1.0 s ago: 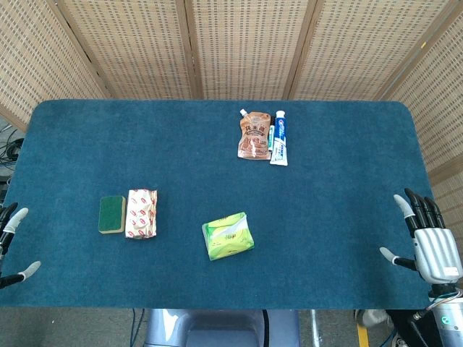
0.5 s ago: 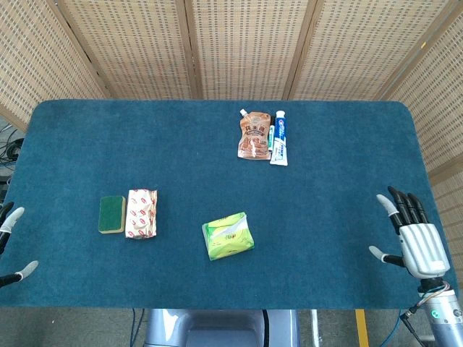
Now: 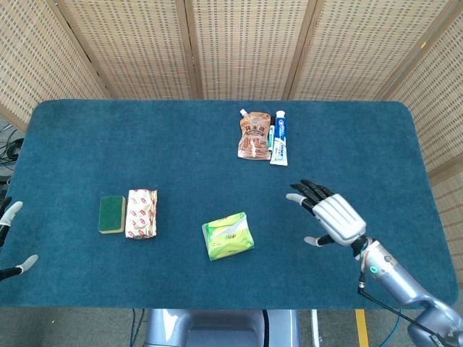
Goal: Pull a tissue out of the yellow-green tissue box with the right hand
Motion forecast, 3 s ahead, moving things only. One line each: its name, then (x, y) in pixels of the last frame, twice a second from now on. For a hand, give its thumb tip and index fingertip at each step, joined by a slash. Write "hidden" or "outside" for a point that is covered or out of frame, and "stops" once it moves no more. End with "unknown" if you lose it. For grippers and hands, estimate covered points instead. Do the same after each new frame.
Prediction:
white tissue: (229, 228) (229, 228) (229, 228) (231, 220) (254, 189) (282, 166) (279, 178)
right robot hand: (305, 239)/(287, 196) (261, 231)/(245, 205) (244, 230)/(233, 214) (240, 215)/(235, 206) (265, 174)/(261, 166) (292, 158)/(288, 151) (285, 185)/(280, 178)

